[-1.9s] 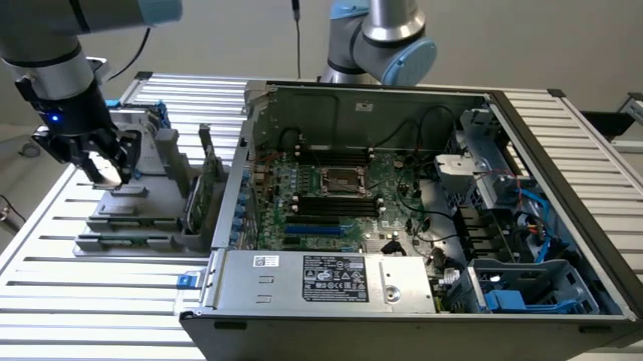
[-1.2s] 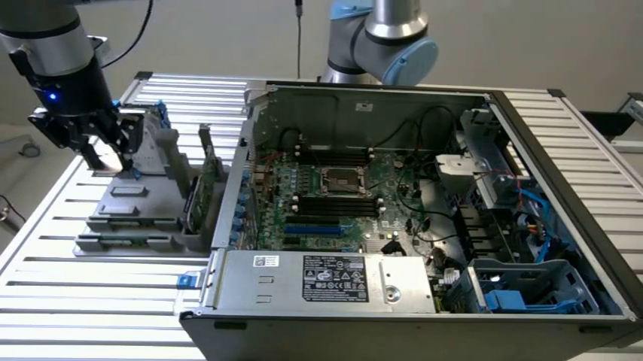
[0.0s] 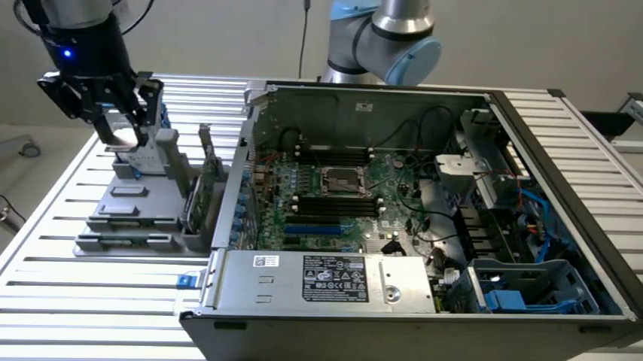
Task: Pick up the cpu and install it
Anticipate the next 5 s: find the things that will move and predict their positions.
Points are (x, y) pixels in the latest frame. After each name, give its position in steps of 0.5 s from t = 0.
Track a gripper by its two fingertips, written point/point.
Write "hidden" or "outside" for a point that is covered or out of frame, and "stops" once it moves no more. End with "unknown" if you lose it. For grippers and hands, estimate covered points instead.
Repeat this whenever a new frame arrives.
silver CPU chip: (122, 138) (131, 129) (142, 120) (155, 112) (172, 114) (190, 116) (209, 120) (227, 125) (244, 127) (262, 128) (279, 131)
gripper: (143, 143)/(111, 141) (153, 132)/(120, 130) (163, 120)/(129, 118) (176, 115)/(141, 112) (193, 117)/(158, 114) (210, 120)/(176, 117) (229, 124)/(195, 121) (246, 129)/(213, 126) (263, 131)/(230, 128) (280, 132)/(248, 129) (297, 133)/(264, 130)

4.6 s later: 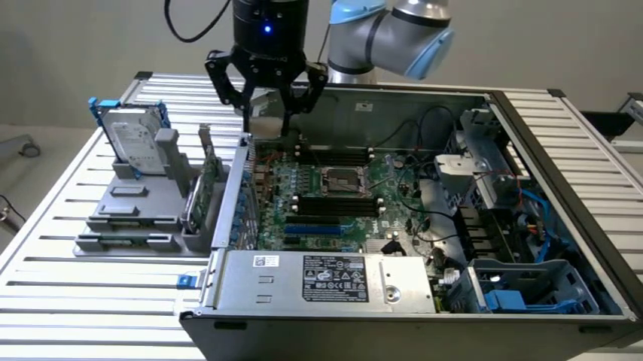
silver CPU chip: (265, 128) (282, 132) (299, 135) (316, 138) (332, 141) (347, 144) (350, 139) (352, 135) (350, 130) stops
gripper: (283, 132)/(251, 129) (300, 133)/(268, 130) (316, 136)/(285, 134) (332, 142)/(301, 139) (347, 145)/(317, 143) (361, 146)/(332, 144) (367, 142)/(339, 139) (365, 136)/(338, 134) (362, 131)/(336, 129) stops

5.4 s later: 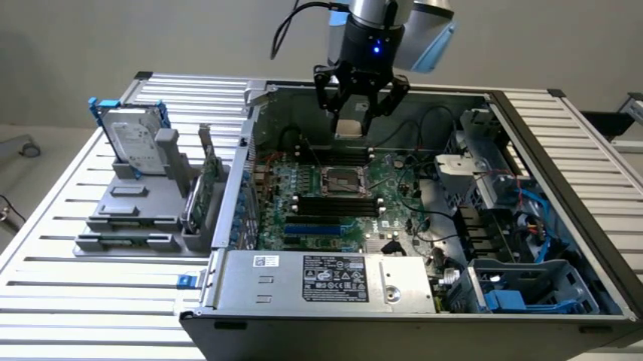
silver CPU chip: (349, 130) (349, 130) (348, 130) (348, 130) (347, 132) (347, 133) (347, 135) (346, 138) (346, 141) stops
gripper: (362, 131)/(335, 129) (362, 131)/(335, 129) (361, 132)/(335, 129) (361, 133)/(335, 129) (361, 135)/(335, 130) (360, 137)/(335, 130) (360, 140)/(335, 131) (359, 143)/(336, 133) (359, 147)/(336, 136) (358, 151)/(337, 139) (357, 153)/(338, 140)

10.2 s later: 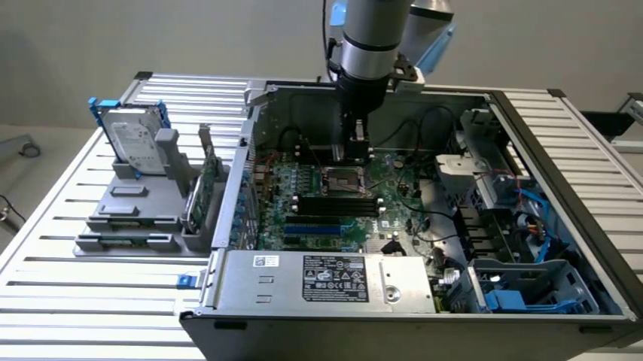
silver CPU chip: (348, 152) (346, 154) (345, 157) (344, 159) (343, 161) (343, 163) (343, 166) (343, 168) stops
gripper: (348, 162)/(346, 144) (343, 164)/(341, 146) (342, 165)/(340, 147) (342, 168)/(341, 150) (342, 171)/(341, 153) (343, 174)/(342, 157) (343, 177)/(342, 159) (343, 178)/(342, 160) stops

